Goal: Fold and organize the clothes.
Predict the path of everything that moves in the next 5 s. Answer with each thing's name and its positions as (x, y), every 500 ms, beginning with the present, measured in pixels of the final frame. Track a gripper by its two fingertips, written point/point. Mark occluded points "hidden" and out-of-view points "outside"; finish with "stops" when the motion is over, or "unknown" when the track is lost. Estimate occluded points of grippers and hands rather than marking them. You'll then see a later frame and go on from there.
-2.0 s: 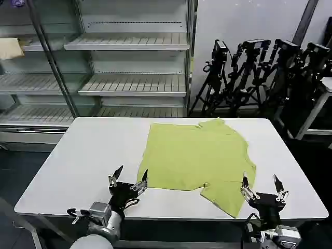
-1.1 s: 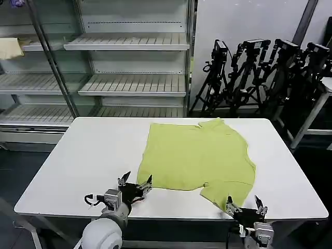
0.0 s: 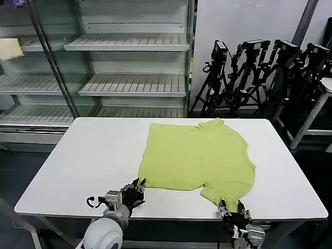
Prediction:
robot's left gripper: (142, 181)/(143, 181) (141, 179)/(142, 179) (136, 177)/(137, 177) (134, 177)/(135, 177) (139, 164)/(140, 164) (139, 163)/(139, 163) (138, 163)/(138, 163) (132, 162)/(149, 164) (133, 167)/(151, 169) (136, 171)/(152, 173) (142, 175)/(143, 175)
robot's right gripper: (227, 199)/(227, 199) (230, 195)/(230, 195) (244, 185)/(244, 185) (253, 171)/(253, 171) (247, 157)/(247, 157) (242, 152)/(242, 152) (235, 156)/(235, 156) (225, 159)/(244, 158) (235, 163)/(255, 163) (243, 172)/(263, 173) (247, 175)/(247, 175)

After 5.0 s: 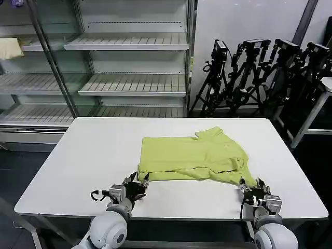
lime green T-shirt: (195, 157) (196, 158) (194, 164) (191, 173) (190, 177) (190, 177) (190, 177) (190, 177) (189, 176) (187, 176) (184, 175)
robot's left gripper: (142, 175)/(143, 175) (143, 177)/(143, 177) (137, 178)/(137, 178) (122, 189)/(141, 192) (112, 185)/(133, 189) (120, 168)/(139, 170) (128, 154)/(145, 155) (131, 151)/(146, 152) (140, 153)/(140, 153) (140, 155)/(140, 155) (137, 152)/(138, 152)
robot's right gripper: (247, 175)/(247, 175) (247, 175)/(247, 175) (250, 179)/(250, 179) (237, 194)/(259, 194) (243, 180)/(266, 180) (229, 156)/(249, 156) (212, 144)/(229, 144) (209, 140)/(225, 140) (216, 141)/(216, 141) (210, 144)/(210, 144) (209, 135)/(209, 135)

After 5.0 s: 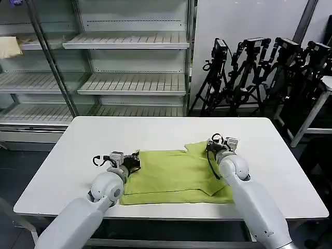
lime green T-shirt: (184, 175) (183, 175) (181, 179) (182, 183) (182, 186) (182, 186) (182, 186) (182, 186) (174, 185) (152, 180) (153, 178)
robot's left gripper: (137, 152)/(138, 152) (133, 149)/(133, 149) (132, 159)/(132, 159) (123, 173)/(141, 179) (116, 171)/(135, 176) (118, 181)/(137, 181) (126, 186)/(126, 186) (131, 189)/(131, 189) (119, 178)/(119, 178) (88, 155)/(88, 155) (122, 151)/(122, 151)
robot's right gripper: (209, 135)/(209, 135) (213, 130)/(213, 130) (218, 143)/(218, 143) (214, 159)/(232, 159) (223, 162)/(243, 162) (227, 167)/(248, 168) (227, 167)/(249, 168) (230, 167)/(252, 168) (234, 166)/(256, 168) (236, 167)/(259, 168) (237, 172)/(261, 173)

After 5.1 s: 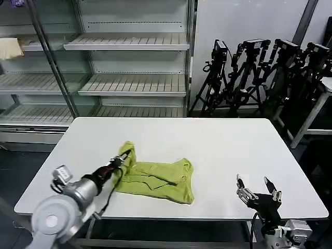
lime green T-shirt: (154, 177) (161, 179) (161, 181) (161, 181) (161, 181) (162, 181) (166, 181) (169, 181) (151, 177) (104, 160) (102, 160)
robot's left gripper: (130, 152)/(130, 152) (158, 160)/(164, 156) (164, 165)/(177, 157) (141, 163)/(155, 157) (127, 168)/(141, 163) (134, 174)/(147, 168) (144, 171)/(144, 171) (146, 172)/(146, 171) (134, 167)/(134, 167) (77, 138)/(77, 137) (113, 157)/(113, 157)
robot's right gripper: (238, 172)/(261, 174) (237, 172)/(260, 173) (235, 171)/(258, 172) (230, 170)/(252, 171) (232, 171)/(254, 172) (235, 170)/(258, 171) (238, 170)/(262, 172) (239, 171)/(263, 172) (239, 169)/(263, 170) (234, 164)/(256, 166) (234, 165)/(257, 167)

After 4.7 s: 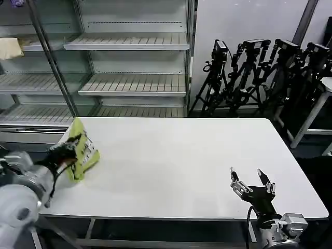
lime green T-shirt: (81, 151) (116, 165) (149, 169) (159, 172) stops
robot's left gripper: (79, 136)/(80, 136) (138, 163)/(138, 164) (170, 158)/(188, 166) (172, 149)/(191, 153) (118, 164)/(136, 163) (108, 180)/(127, 180) (106, 167)/(127, 172) (113, 170)/(132, 174) (137, 184)/(151, 180) (137, 182)/(150, 175) (139, 174)/(150, 166)
robot's right gripper: (232, 165)/(254, 166) (237, 166)/(260, 167) (240, 168)/(264, 170) (241, 167)/(265, 168) (235, 165)/(259, 166) (236, 165)/(260, 165) (239, 165)/(264, 166) (241, 166)/(266, 167) (242, 167)/(267, 168) (243, 169)/(269, 170) (243, 170)/(269, 171)

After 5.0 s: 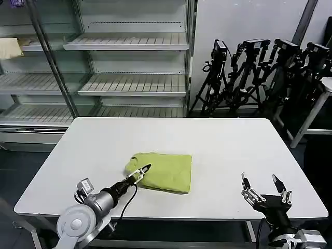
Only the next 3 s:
robot's left gripper: (139, 173)/(150, 165) (141, 161)/(150, 153) (134, 155)/(144, 148) (121, 160)/(138, 157) (101, 159)/(122, 159) (95, 162)/(119, 163) (94, 164)/(118, 166)
robot's right gripper: (243, 170)/(269, 171) (244, 170)/(270, 171) (244, 170)/(269, 171) (244, 169)/(270, 170) (243, 165)/(270, 166) (240, 161)/(267, 162) (244, 157)/(272, 158)

